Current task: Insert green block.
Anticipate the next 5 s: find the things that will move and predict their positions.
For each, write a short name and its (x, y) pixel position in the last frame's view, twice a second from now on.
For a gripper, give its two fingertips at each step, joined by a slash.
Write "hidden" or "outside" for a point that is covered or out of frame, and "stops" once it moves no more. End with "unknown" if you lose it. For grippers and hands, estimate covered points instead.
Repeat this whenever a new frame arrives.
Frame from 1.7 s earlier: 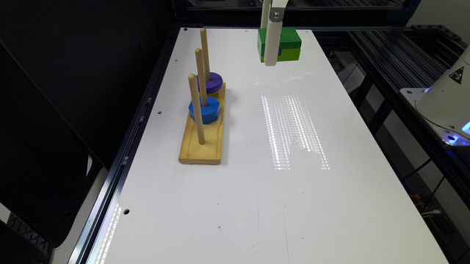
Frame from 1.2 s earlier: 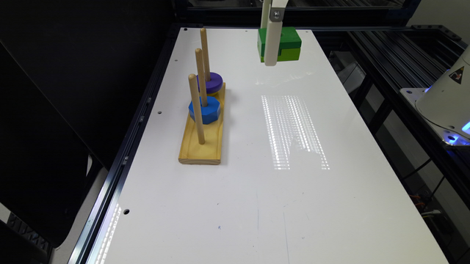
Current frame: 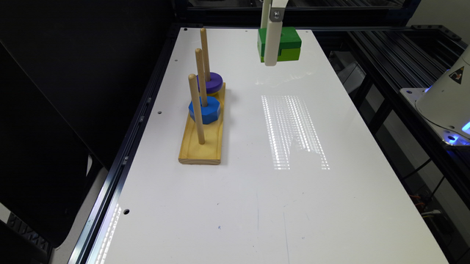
green block: (279, 45) (278, 44) (277, 44) (275, 44) (272, 45) (259, 46) (235, 50) (195, 57) stops
white robot gripper: (270, 65)/(264, 48) (269, 64)/(263, 48) (268, 64)/(262, 48) (266, 64)/(259, 48) (263, 65)/(256, 48) (249, 66)/(245, 50) (224, 70)/(225, 54) (185, 77)/(193, 59) (182, 82)/(191, 64) stops

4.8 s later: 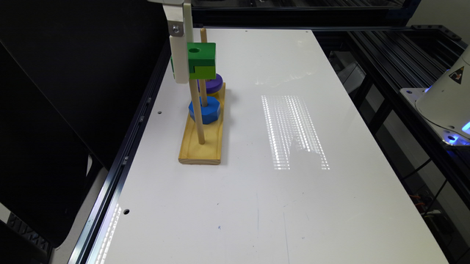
green block: (194, 61) (196, 63) (198, 68) (198, 70) (198, 70) (199, 70) (199, 70) (198, 69) (198, 67) (196, 66) (192, 68)
white robot gripper: (182, 82)/(191, 64) (184, 84)/(192, 66) (187, 89)/(194, 71) (187, 91)/(195, 73) (187, 92)/(195, 73) (188, 92)/(195, 73) (188, 92)/(195, 73) (187, 90)/(195, 72) (186, 89)/(194, 70) (185, 87)/(192, 69) (181, 88)/(189, 70)

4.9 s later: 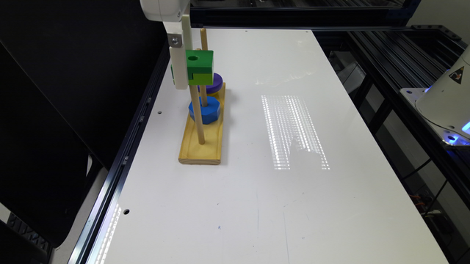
green block: (192, 67) (191, 69) (192, 67) (193, 66) (193, 67) (193, 68) (193, 68) (193, 68) (192, 70) (192, 75) (192, 79)
white robot gripper: (181, 88)/(189, 70) (180, 90)/(189, 72) (180, 88)/(189, 70) (182, 87)/(190, 69) (182, 88)/(190, 69) (183, 89)/(191, 70) (183, 89)/(191, 70) (183, 89)/(191, 71) (181, 90)/(190, 72) (182, 95)/(190, 76) (182, 100)/(190, 81)

